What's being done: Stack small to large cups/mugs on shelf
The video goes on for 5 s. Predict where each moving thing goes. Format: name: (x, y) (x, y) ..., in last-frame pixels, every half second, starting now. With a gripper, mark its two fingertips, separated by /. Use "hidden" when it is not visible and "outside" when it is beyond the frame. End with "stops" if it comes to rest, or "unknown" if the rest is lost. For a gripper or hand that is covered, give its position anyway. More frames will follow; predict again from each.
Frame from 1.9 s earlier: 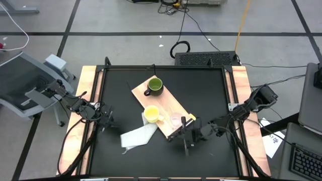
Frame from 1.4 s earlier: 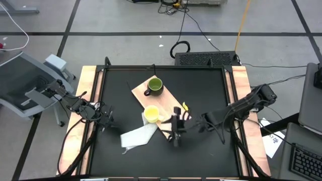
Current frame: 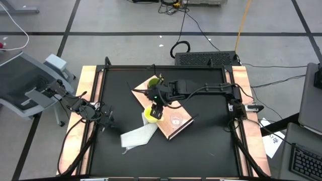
yellow mug: (152, 114) (152, 114) (152, 114) (152, 114) (153, 114) (155, 113) (158, 111) (160, 110) (162, 108) stops
right gripper: (151, 102)/(149, 107) (152, 104)/(150, 109) (152, 105)/(150, 110) (151, 106)/(150, 110) (151, 106)/(150, 108) (152, 104)/(151, 107) (154, 103)/(153, 105) (156, 101)/(155, 104) (158, 100)/(157, 103) stops

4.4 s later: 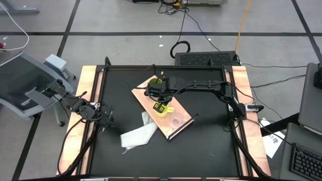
left gripper: (119, 127)/(119, 126) (119, 127)/(119, 126) (119, 127)/(119, 126) (119, 127)/(120, 126) (120, 127)/(120, 126) (120, 127)/(121, 126) (120, 127)/(121, 126) (120, 128)/(120, 127) (120, 127)/(121, 125) (120, 126)/(122, 122) (120, 124)/(123, 119)
right gripper: (158, 100)/(157, 103) (158, 99)/(156, 104) (162, 94)/(159, 99) (171, 102)/(169, 107) (180, 110)/(179, 115) (191, 113)/(191, 116) (197, 119)/(197, 121) (200, 125)/(200, 126) stops

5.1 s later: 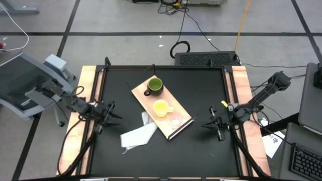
left gripper: (120, 124)/(123, 118) (134, 116)/(137, 111) (147, 108)/(152, 103) (158, 101)/(164, 97) (160, 103)/(166, 98) (160, 107)/(166, 103) stops

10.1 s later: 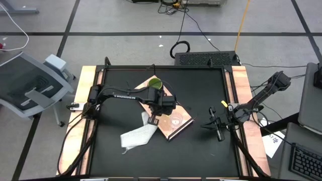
left gripper: (160, 109)/(163, 109) (158, 111)/(161, 112) (157, 112)/(159, 111) (156, 114)/(158, 113) (157, 105)/(158, 103) (158, 104)/(160, 103) stops

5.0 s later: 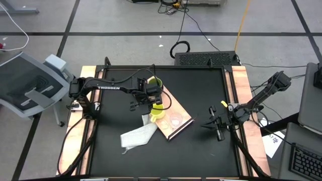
left gripper: (160, 105)/(162, 104) (161, 104)/(162, 102) (162, 104)/(163, 101) (157, 105)/(159, 102) (144, 110)/(146, 107) (131, 114)/(133, 113) (128, 115)/(129, 113) (130, 112)/(130, 111) (130, 109)/(130, 108) (131, 109)/(131, 108) (131, 112)/(131, 111)

